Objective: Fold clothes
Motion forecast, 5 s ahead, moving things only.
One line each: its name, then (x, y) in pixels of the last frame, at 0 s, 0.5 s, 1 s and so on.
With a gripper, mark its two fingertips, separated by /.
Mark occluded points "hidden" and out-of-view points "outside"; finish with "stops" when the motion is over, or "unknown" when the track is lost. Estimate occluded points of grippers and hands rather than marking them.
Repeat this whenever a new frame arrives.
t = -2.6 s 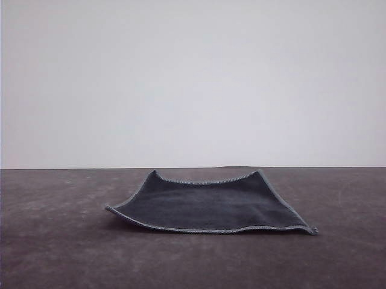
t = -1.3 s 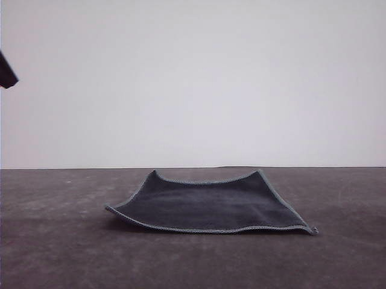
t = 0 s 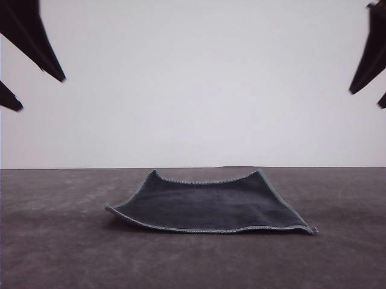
gray and purple cloth: (208, 205) (208, 205) (208, 205) (208, 205) (208, 205) (209, 205) (208, 204) (207, 197) (207, 189) (208, 189) (208, 196)
robot's left gripper: (31, 105)/(60, 85) (101, 146)/(124, 130) (135, 175)/(155, 163) (149, 188)/(167, 176) (159, 185)/(176, 172) (167, 178)/(168, 178) (159, 178)/(159, 178) (156, 174)/(156, 174) (150, 153)/(150, 153) (157, 148)/(157, 148) (145, 166)/(145, 166)
robot's right gripper: (353, 94)/(374, 104) (296, 152)/(313, 163) (271, 166)/(287, 177) (255, 171)/(269, 182) (250, 175)/(260, 183) (254, 179)/(254, 179) (251, 177)/(251, 177) (252, 154)/(252, 154) (256, 141)/(256, 141) (263, 138)/(263, 138) (270, 151)/(270, 151)

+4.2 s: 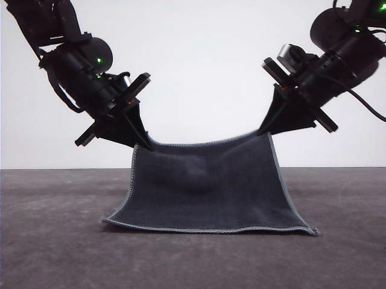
gray and purple cloth: (209, 187) (207, 190) (209, 201) (206, 216) (206, 216) (206, 216) (205, 215) (194, 210) (184, 204) (166, 196) (140, 201)
robot's left gripper: (153, 152)/(153, 152) (151, 153)/(151, 153) (134, 194)/(140, 189) (113, 160)/(136, 141) (53, 114)/(78, 100) (26, 116)/(51, 100) (18, 123)/(44, 106) stops
robot's right gripper: (258, 134)/(258, 134) (264, 142)/(264, 142) (272, 163)/(279, 169) (301, 124)/(312, 134) (332, 97)/(343, 109) (322, 165)/(343, 180) (290, 204)/(308, 220) (272, 209)/(279, 217) (270, 207)/(270, 207) (181, 139)/(181, 139) (112, 160)/(130, 181)

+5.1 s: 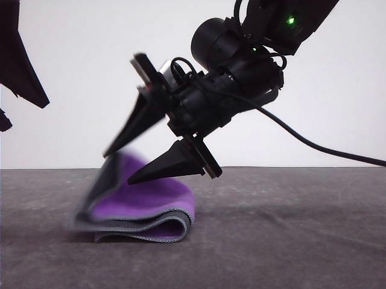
gray and purple cloth: (136, 202) (137, 209) stops
robot's left gripper: (19, 122)/(43, 107) (18, 122)/(43, 107) (19, 122)/(43, 107) (29, 116)/(30, 115) (29, 116)/(29, 116) outside outside outside stops
robot's right gripper: (106, 154)/(125, 178) (184, 110)/(204, 126) (291, 111)/(310, 121) (314, 120)/(315, 121) (314, 120)/(315, 121) (310, 115)/(311, 115) (299, 95)/(300, 95) (292, 77)/(292, 77) (289, 67)/(289, 67) outside outside

